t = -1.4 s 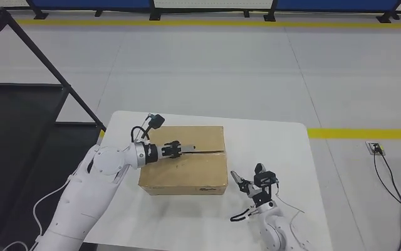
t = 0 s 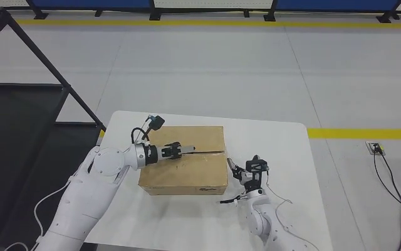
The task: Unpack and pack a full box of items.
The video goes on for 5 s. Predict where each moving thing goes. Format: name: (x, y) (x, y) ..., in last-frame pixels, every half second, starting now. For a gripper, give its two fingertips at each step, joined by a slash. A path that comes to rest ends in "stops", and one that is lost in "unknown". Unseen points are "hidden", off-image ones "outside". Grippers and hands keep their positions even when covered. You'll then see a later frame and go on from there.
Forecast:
robot's right gripper: (226, 159)/(256, 156) (219, 162)/(251, 155) (222, 158)/(256, 154) (230, 159)/(265, 160) (223, 164)/(256, 159) (223, 163)/(254, 154) (221, 161)/(250, 149) (216, 162)/(245, 148) (219, 159)/(248, 146) (223, 154)/(255, 145) (232, 159)/(265, 154)

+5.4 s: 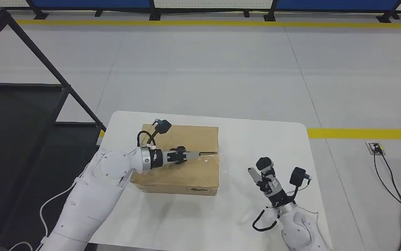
robot's left gripper: (184, 152)/(200, 154) (181, 148)/(194, 149) (177, 143)/(186, 142) (181, 148)/(195, 142) stops
robot's right gripper: (249, 170)/(262, 158) (248, 166)/(262, 158) (241, 163)/(260, 158) (242, 165)/(261, 160) (239, 163)/(261, 160) (224, 165)/(252, 158) (222, 168)/(253, 158) (220, 165)/(250, 152) (216, 168)/(243, 151) (218, 164)/(246, 149) (227, 158)/(260, 151)

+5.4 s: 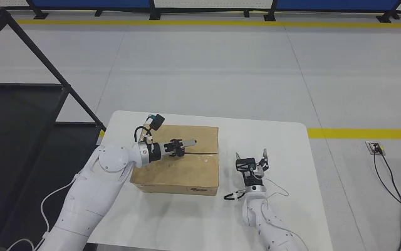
clear tape strip: (229, 155) (232, 152) (234, 148) (234, 143) (229, 138) (223, 134) (219, 133) (210, 132) (204, 132) (197, 132) (189, 133)
robot's left gripper: (182, 148)/(196, 140) (182, 148)/(196, 140) (182, 148)/(196, 140) (182, 148)/(196, 140) (182, 148)/(196, 140) (172, 143)/(185, 135) (156, 141)/(169, 132) (151, 143)/(163, 133) (146, 141)/(157, 131) (131, 142)/(139, 130) (122, 145)/(128, 134)
robot's right gripper: (234, 153)/(268, 149) (239, 146)/(273, 144) (241, 141)/(279, 143) (239, 135)/(280, 139) (231, 127)/(275, 130) (223, 127)/(266, 128) (216, 125)/(258, 123) (200, 124)/(238, 118) (190, 126)/(226, 118) (183, 125)/(215, 116) (170, 127)/(199, 115)

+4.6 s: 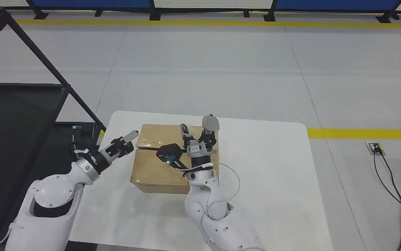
clear tape strip: (195, 132) (187, 133) (182, 137) (180, 138) (177, 141) (175, 144) (174, 147) stops
robot's left gripper: (129, 142)/(137, 131) (122, 146)/(127, 134) (116, 145)/(121, 133) (91, 148)/(94, 132) (91, 148)/(94, 132) (82, 149)/(82, 132) (83, 150)/(83, 133) (88, 143)/(84, 130) (91, 144)/(89, 130) (92, 145)/(91, 131) (98, 146)/(98, 132)
robot's right gripper: (180, 125)/(213, 115) (168, 128)/(196, 115) (159, 131)/(182, 117) (155, 133)/(177, 118) (151, 136)/(169, 118) (141, 136)/(152, 116) (134, 137)/(144, 115) (155, 131)/(188, 117) (177, 134)/(222, 122) (188, 121)/(227, 110) (192, 118)/(211, 113)

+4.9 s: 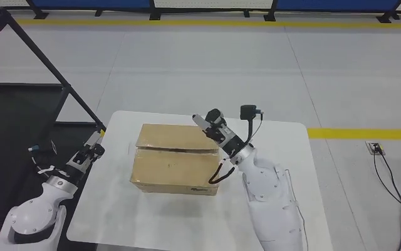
robot's left gripper: (98, 146)/(98, 132) (97, 145)/(97, 131) (97, 145)/(97, 130) (100, 143)/(102, 128) (101, 141)/(103, 126) (94, 142)/(94, 126) (87, 142)/(84, 125) (77, 144)/(72, 126) (71, 146)/(65, 128) (75, 147)/(70, 130) (83, 150)/(80, 134)
robot's right gripper: (193, 117)/(210, 112) (196, 105)/(198, 118) (196, 114)/(196, 127) (196, 145)/(196, 145) (200, 148)/(200, 148) (191, 147)/(192, 147) (177, 146)/(177, 147) (166, 149)/(166, 149) (153, 147)/(153, 147) (154, 150)/(154, 150) (151, 152)/(152, 152)

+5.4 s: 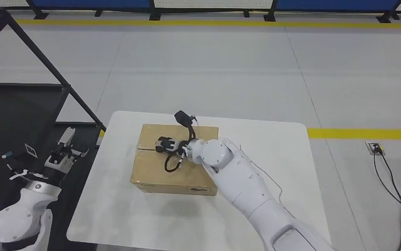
robot's left gripper: (82, 143)/(70, 128) (115, 155)/(112, 145) (117, 154)/(116, 143) (129, 138)/(130, 137) (130, 140)/(131, 140) (135, 143)/(135, 143) (135, 144)/(135, 144) (132, 142)/(132, 142) (123, 138)/(123, 138) (116, 137)/(116, 137) (88, 142)/(88, 142)
robot's right gripper: (155, 142)/(155, 142) (186, 136)/(186, 136) (187, 135)/(187, 135) (245, 128)/(245, 128) (253, 129)/(252, 129) (252, 129)/(252, 129) (250, 127)/(250, 128) (237, 128)/(237, 128) (227, 146)/(227, 146) (219, 138)/(219, 138) (194, 143)/(194, 144)

